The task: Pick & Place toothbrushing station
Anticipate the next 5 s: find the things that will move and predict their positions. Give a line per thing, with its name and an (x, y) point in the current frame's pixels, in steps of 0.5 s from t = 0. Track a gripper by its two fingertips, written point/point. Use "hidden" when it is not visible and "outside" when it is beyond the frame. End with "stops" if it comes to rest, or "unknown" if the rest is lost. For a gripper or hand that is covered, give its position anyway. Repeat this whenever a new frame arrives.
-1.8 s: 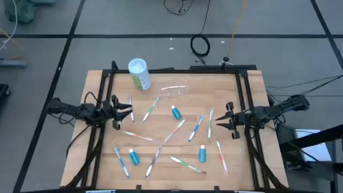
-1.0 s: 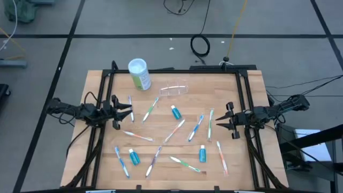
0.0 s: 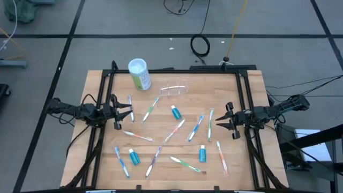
purple toothbrush: (131, 109) (131, 109) (131, 109) (131, 109) (131, 109) (131, 109) (131, 109) (131, 109) (132, 107) (134, 107) (150, 101)
robot's left gripper: (132, 106)/(133, 111) (130, 103)/(131, 108) (131, 103)/(132, 108) (127, 98)/(128, 102) (128, 92)/(130, 95) (131, 95)/(135, 97) (126, 101)/(130, 101) (126, 102)/(131, 102) (129, 101)/(131, 101) (134, 102)/(135, 102) (155, 95)/(155, 95)
robot's right gripper: (216, 126)/(215, 122) (215, 126)/(215, 122) (219, 122)/(218, 119) (228, 112)/(229, 109) (226, 99)/(228, 96) (205, 86)/(207, 83) (202, 86)/(204, 83) (202, 86)/(204, 83) (201, 93)/(202, 91) (202, 98)/(204, 95) (204, 100)/(206, 97)

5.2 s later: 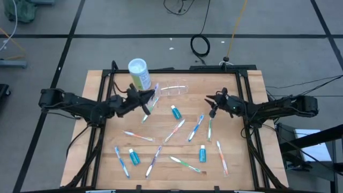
purple toothbrush: (154, 95) (167, 81) stops
robot's left gripper: (155, 90)/(155, 90) (169, 77)/(170, 78) (170, 73)/(171, 73) (167, 74)/(168, 75) (166, 74)/(167, 74) (158, 97)/(159, 98) (167, 112)/(167, 113) (169, 110)/(170, 114) (169, 106)/(170, 112) (172, 106)/(173, 112) (175, 107)/(175, 113)

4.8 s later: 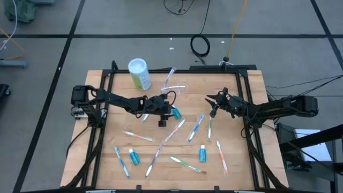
small blue bottle: (176, 113) (176, 113) (176, 113) (176, 112) (177, 108) (177, 104) (177, 101) stops
robot's left gripper: (175, 109)/(175, 115) (175, 106)/(174, 112) (174, 107)/(173, 113) (175, 106)/(174, 111) (172, 106)/(171, 112) (173, 108)/(173, 113) (174, 101)/(177, 106) (178, 103)/(183, 107) (173, 103)/(178, 106) (172, 103)/(176, 108) (172, 105)/(175, 109)

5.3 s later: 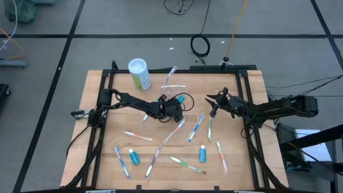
small blue bottle: (178, 101) (177, 106) (188, 99) hidden hidden hidden hidden hidden hidden (176, 85) (176, 85)
robot's left gripper: (172, 106)/(175, 109) (171, 107)/(173, 110) (181, 97)/(181, 100) (172, 81)/(170, 83) (168, 72)/(165, 73) (170, 76)/(167, 77) (173, 78)/(169, 79) (176, 82)/(172, 84) (177, 74)/(174, 76) (169, 62)/(167, 67) (138, 74)/(141, 78)

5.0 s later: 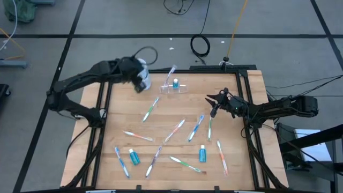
green toothbrush: (210, 125) (210, 125) (210, 125) (210, 125) (210, 125) (210, 125) (209, 124) (208, 123) (205, 92) (188, 81) (186, 81)
robot's left gripper: (138, 74)/(141, 78) (144, 99)/(147, 103) (150, 104)/(152, 108) (150, 104)/(152, 108) (150, 104)/(152, 108) (150, 104)/(152, 108) (150, 104)/(152, 108) (150, 104)/(152, 108) (150, 103)/(152, 107) stops
robot's right gripper: (205, 98)/(207, 95) (203, 103)/(204, 101) (203, 105)/(205, 101) (206, 109)/(208, 105) (212, 109)/(215, 107) (211, 112)/(214, 110) (212, 112)/(214, 111) (207, 106)/(207, 106) (216, 85)/(216, 85) (190, 72)/(190, 72) (186, 68)/(186, 68)

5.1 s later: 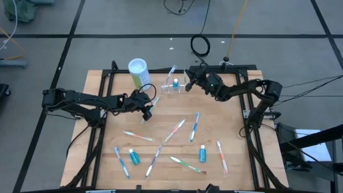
green toothbrush: (151, 109) (151, 109) (151, 109) (151, 109) (151, 109) (151, 109) (151, 110) (152, 111) (158, 105) (168, 91) (173, 77)
robot's left gripper: (151, 101)/(153, 106) (151, 101)/(154, 105) (153, 101)/(155, 105) (151, 96)/(155, 99) (153, 100)/(156, 103) (153, 99)/(156, 101) (156, 102)/(159, 104) (157, 102)/(158, 103) (165, 101)/(165, 101) (170, 77)/(171, 78) (176, 65)/(177, 65)
robot's right gripper: (186, 70)/(186, 70) (185, 73)/(188, 70) (192, 91)/(195, 88) (196, 95)/(199, 92) stops

